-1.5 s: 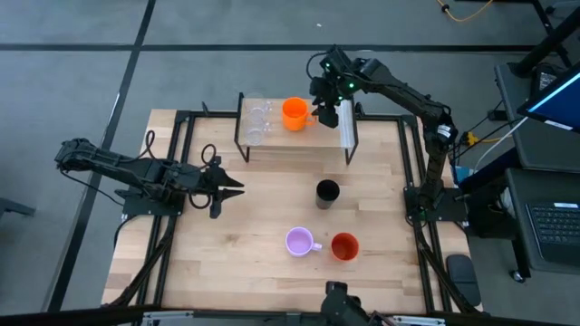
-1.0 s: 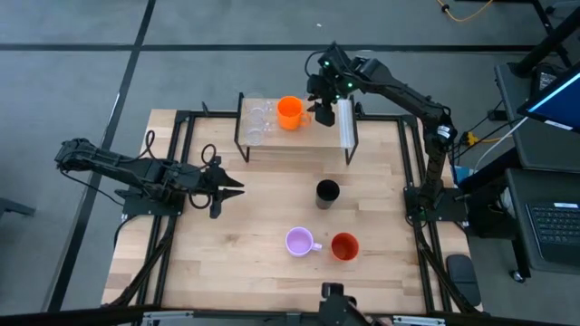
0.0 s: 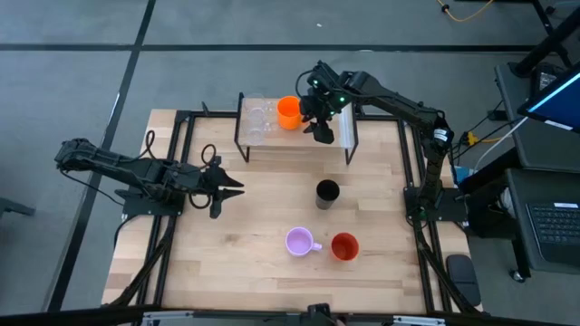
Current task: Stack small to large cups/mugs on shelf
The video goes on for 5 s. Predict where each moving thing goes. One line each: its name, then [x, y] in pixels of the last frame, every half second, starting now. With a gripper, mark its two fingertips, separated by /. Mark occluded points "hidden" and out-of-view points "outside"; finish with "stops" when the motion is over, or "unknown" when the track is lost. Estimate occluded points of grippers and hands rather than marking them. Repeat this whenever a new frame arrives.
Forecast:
robot's right gripper: [304, 132]/[302, 123] [305, 126]/[304, 116] [301, 130]/[300, 120] [298, 127]/[297, 117] [300, 128]/[298, 118] [317, 158]/[313, 147] [312, 199]/[307, 188] [306, 238]/[301, 226] [297, 242]/[294, 231] [296, 236]/[293, 225] [296, 235]/[294, 225]

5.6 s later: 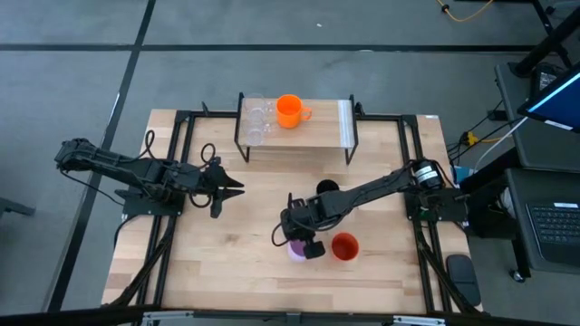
purple mug: [300, 245] [292, 221] [289, 162] [294, 154] [299, 147] [303, 139] [307, 132] stops
robot's right gripper: [295, 237]/[295, 236] [284, 209]/[284, 209] [285, 150]/[285, 150] [290, 136]/[290, 136] [292, 135]/[292, 135] [296, 121]/[296, 121] [305, 118]/[305, 117] [306, 119]/[305, 117] [306, 119]/[305, 116] [304, 119]/[302, 112] [303, 116]/[301, 107]

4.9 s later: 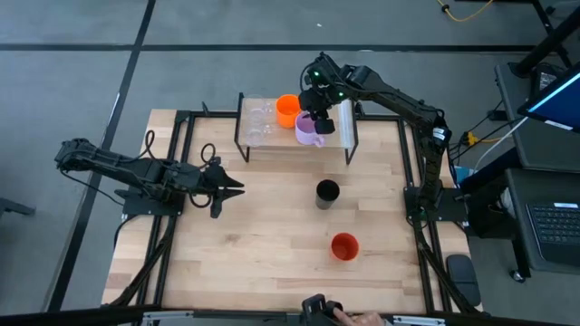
robot's right gripper: [303, 118]/[301, 109] [303, 115]/[302, 107] [310, 142]/[308, 134] [326, 167]/[323, 158] [306, 158]/[307, 149] [310, 153]/[312, 145] [316, 149]/[318, 141] [321, 144]/[324, 136] [333, 128]/[337, 119] [328, 123]/[331, 115] [327, 133]/[329, 125]

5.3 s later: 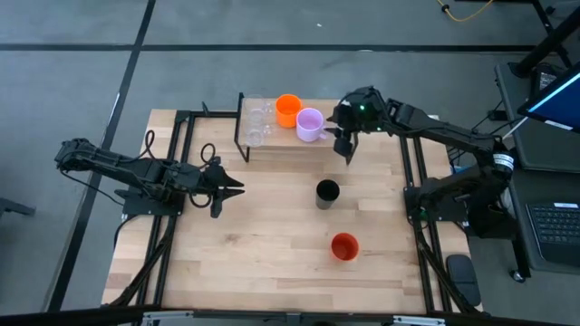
purple mug: [311, 125] [311, 125] [311, 125] [311, 125] [310, 125] [310, 125] [309, 127] [308, 129] [305, 129] [296, 126] [289, 134]
robot's right gripper: [324, 130]/[326, 122] [329, 128]/[333, 115] [331, 140]/[335, 124] [326, 142]/[331, 128] [324, 139]/[329, 125] [323, 136]/[327, 125] [324, 133]/[326, 129] [326, 134]/[326, 130] [323, 132]/[323, 129] [313, 127]/[314, 124] [305, 136]/[305, 133]

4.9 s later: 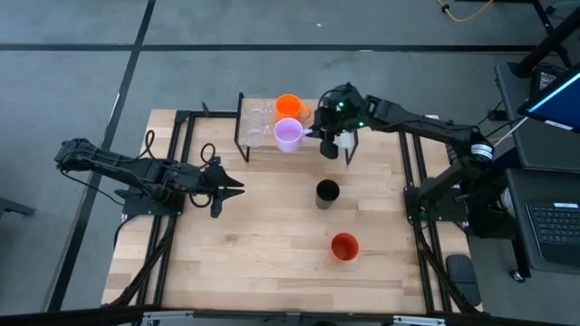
robot's right gripper: [307, 135]/[307, 132] [305, 132]/[306, 129] [305, 132]/[306, 127] [305, 132]/[305, 126] [304, 130]/[305, 117] [321, 123]/[323, 108] [349, 124]/[352, 108] [372, 149]/[372, 132] [363, 182]/[364, 167] [339, 202]/[338, 188] [333, 210]/[329, 196]

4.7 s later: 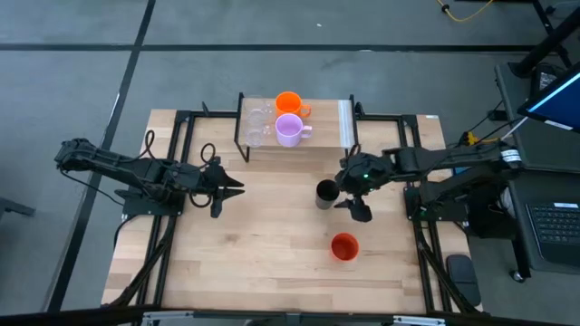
black cup: [327, 194] [327, 194] [327, 194] [327, 194] [327, 194] [329, 153] [334, 109] [339, 95] [333, 101] [331, 106] [332, 110]
robot's right gripper: [334, 207]/[331, 193] [330, 207]/[327, 192] [330, 207]/[328, 193] [329, 209]/[326, 196] [325, 204]/[325, 200] [331, 182]/[331, 182] [340, 114]/[340, 114] [341, 105]/[341, 105] [334, 109]/[334, 109] [332, 113]/[332, 112] [332, 114]/[332, 110]

